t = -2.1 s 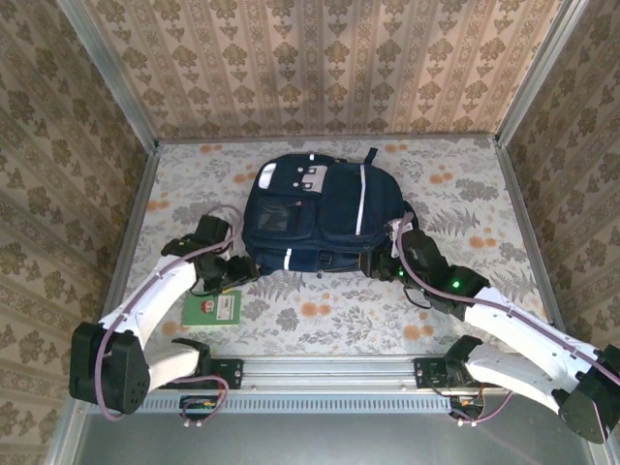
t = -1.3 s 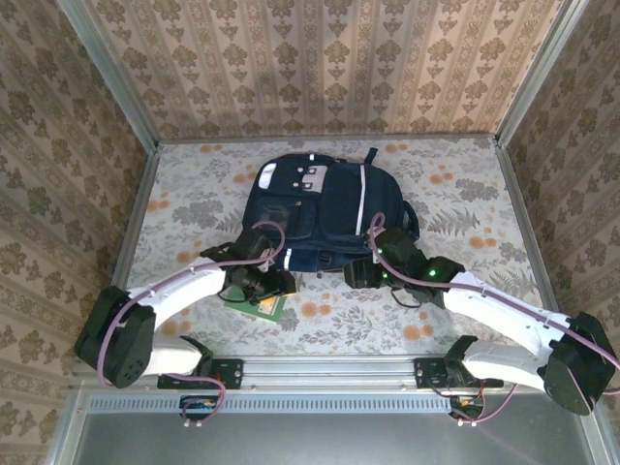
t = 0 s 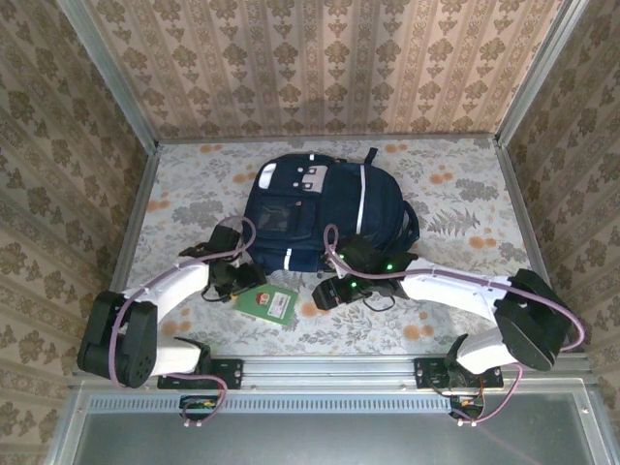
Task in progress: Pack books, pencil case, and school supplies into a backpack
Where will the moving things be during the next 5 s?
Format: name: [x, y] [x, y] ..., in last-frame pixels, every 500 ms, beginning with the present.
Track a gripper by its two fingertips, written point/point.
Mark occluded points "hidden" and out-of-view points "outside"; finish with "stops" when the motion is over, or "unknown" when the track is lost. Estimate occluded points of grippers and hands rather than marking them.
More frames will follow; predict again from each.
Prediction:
green book: [265, 303] [289, 311] [298, 315] [301, 314] [303, 312] [307, 286] [313, 250] [311, 255] [312, 261] [314, 265] [315, 266]
left gripper: [265, 283]/[261, 272] [283, 294]/[279, 284] [293, 302]/[290, 293] [297, 305]/[295, 295] [301, 306]/[298, 299] [303, 283]/[300, 285] [311, 259]/[308, 254] [308, 264]/[305, 265] [307, 268]/[304, 274] [309, 272]/[306, 278] [308, 275]/[305, 280]
right gripper: [314, 294]/[320, 309] [311, 299]/[317, 313] [317, 305]/[321, 318] [317, 305]/[321, 317] [319, 303]/[323, 316] [336, 277]/[338, 292] [352, 242]/[351, 257] [351, 239]/[357, 255] [348, 236]/[357, 253] [342, 237]/[349, 251] [335, 245]/[340, 253]

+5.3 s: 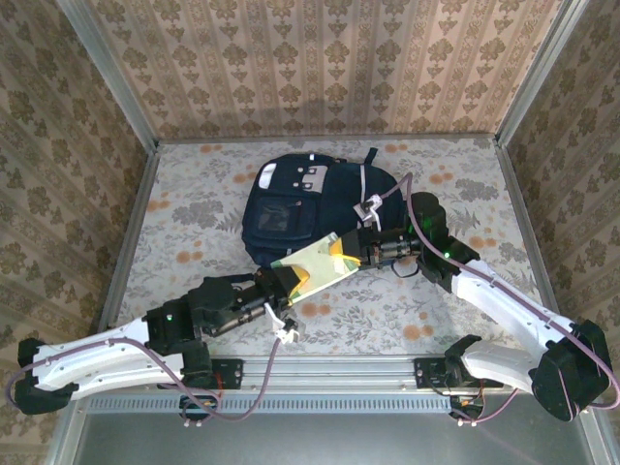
green book: [315, 267] [347, 265] [394, 264] [401, 270] [401, 268] [400, 265] [400, 265] [402, 262] [400, 248] [388, 230] [385, 228]
navy blue backpack: [325, 214] [325, 214] [325, 214] [325, 214] [325, 214] [325, 214] [325, 214] [324, 213] [318, 217] [313, 231] [313, 235]
left gripper: [308, 276]/[305, 281] [324, 257]/[315, 282] [351, 230]/[342, 244] [375, 198]/[371, 215] [375, 187]/[372, 202] [371, 185]/[369, 200] [373, 191]/[370, 204] [355, 190]/[354, 199] [338, 183]/[336, 193] [349, 200]/[346, 211] [377, 223]/[369, 238]
right gripper: [330, 250]/[335, 254] [361, 252]/[363, 256] [405, 257]/[406, 263] [408, 264]/[409, 270] [407, 263]/[408, 269] [407, 262]/[408, 267] [407, 262]/[408, 267] [411, 260]/[412, 265] [411, 248]/[410, 254] [395, 225]/[396, 231] [394, 223]/[395, 229]

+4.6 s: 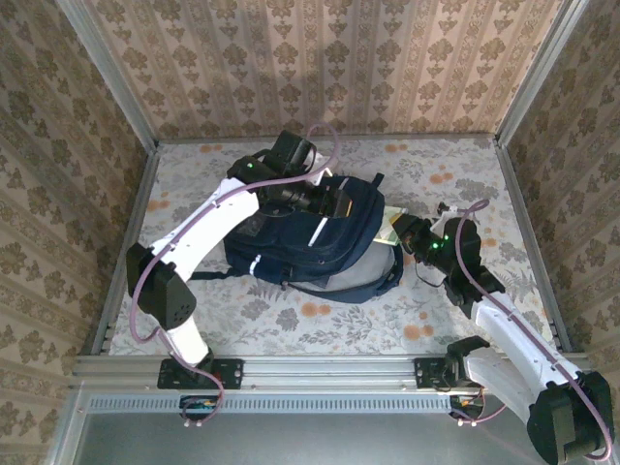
green book: [386, 227] [385, 228] [385, 229] [384, 231] [369, 236] [341, 227] hidden hidden hidden hidden hidden
navy blue backpack: [312, 233] [313, 235] [313, 235] [313, 235] [304, 235] [300, 234] [300, 229] [298, 225] [298, 225] [302, 232] [311, 232]
left gripper: [352, 203]/[348, 215] [383, 228]/[374, 244] [380, 227]/[372, 242] [370, 222]/[363, 232] [331, 199]/[326, 210] [313, 188]/[309, 199] [312, 180]/[309, 191] [308, 172]/[305, 184] [311, 174]/[308, 186] [341, 198]/[338, 209] [376, 216]/[373, 227]
right gripper: [392, 221]/[393, 227] [394, 224]/[395, 230] [394, 226]/[395, 232] [393, 227]/[394, 232] [384, 232]/[385, 237] [357, 221]/[358, 227] [316, 210]/[317, 216] [288, 207]/[289, 214] [309, 201]/[305, 219] [385, 217]/[378, 233] [394, 231]/[388, 246]

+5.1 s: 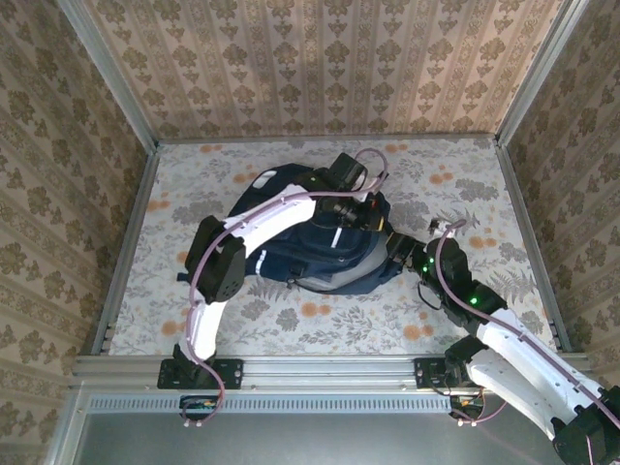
navy blue backpack: [313, 232] [316, 230] [316, 230] [316, 230] [316, 230] [316, 230] [319, 231] [311, 231] [300, 229] stops
left gripper: [384, 219]/[380, 231] [388, 196]/[385, 210] [350, 197]/[347, 212] [335, 201]/[333, 215] [335, 202]/[332, 218] [336, 206]/[334, 221] [325, 214]/[324, 223] [310, 208]/[312, 214] [299, 202]/[301, 208] stops
right gripper: [392, 233]/[387, 249] [388, 239]/[384, 256] [385, 241]/[380, 258] [384, 242]/[379, 259] [383, 242]/[378, 259] [381, 243]/[376, 260] [379, 244]/[374, 261] [331, 285]/[337, 300] [321, 302]/[332, 316] [332, 283]/[340, 295] [339, 271]/[345, 282]

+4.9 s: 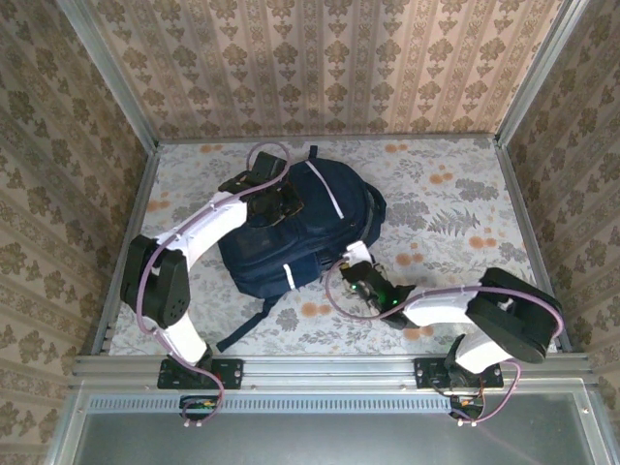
navy blue backpack: [300, 228] [300, 228] [300, 228] [301, 227] [306, 223] [311, 219] [322, 214] [322, 214] [323, 213] [318, 213] [307, 214]
left gripper: [300, 201]/[302, 207] [301, 201]/[303, 207] [301, 201]/[303, 207] [302, 200]/[303, 206] [309, 196]/[310, 202] [315, 192]/[316, 199] [292, 181]/[294, 198] [254, 219]/[262, 231] [254, 234]/[258, 241] [249, 241]/[251, 246] [238, 244]/[239, 249]
right gripper: [341, 267]/[347, 278] [331, 287]/[337, 299] [321, 294]/[328, 306] [315, 290]/[322, 304] [319, 284]/[325, 295] [323, 277]/[328, 287] [314, 278]/[320, 288] [314, 278]/[320, 288] [317, 275]/[321, 283] [320, 274]/[324, 281] [334, 275]/[338, 282]

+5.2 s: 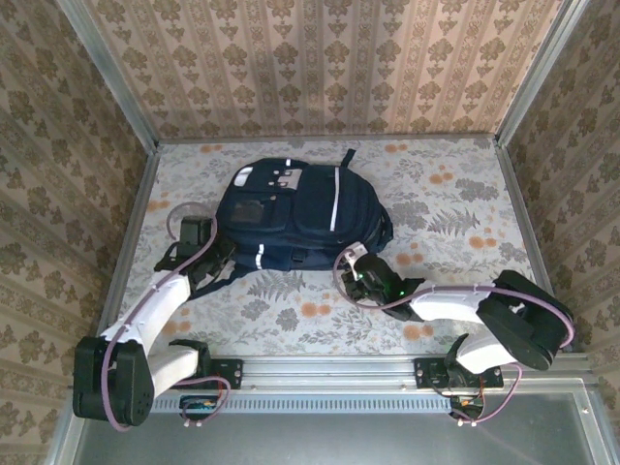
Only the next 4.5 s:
navy blue backpack: [301, 215] [304, 212] [304, 211] [302, 211] [302, 211] [301, 209] [297, 209] [290, 211] [282, 211] [273, 212]
left gripper: [232, 245]/[233, 251] [237, 217]/[238, 222] [244, 211]/[250, 220] [267, 242]/[275, 250] [276, 244]/[283, 254] [276, 248]/[280, 255] [269, 246]/[272, 251] [256, 244]/[259, 249] [245, 243]/[248, 248] [234, 232]/[236, 238]
right gripper: [343, 276]/[347, 283] [328, 280]/[332, 287] [313, 282]/[317, 290] [306, 283]/[310, 291] [306, 283]/[310, 291] [307, 283]/[310, 291] [312, 282]/[316, 289] [325, 278]/[329, 286] [328, 273]/[332, 281] [297, 280]/[302, 288]

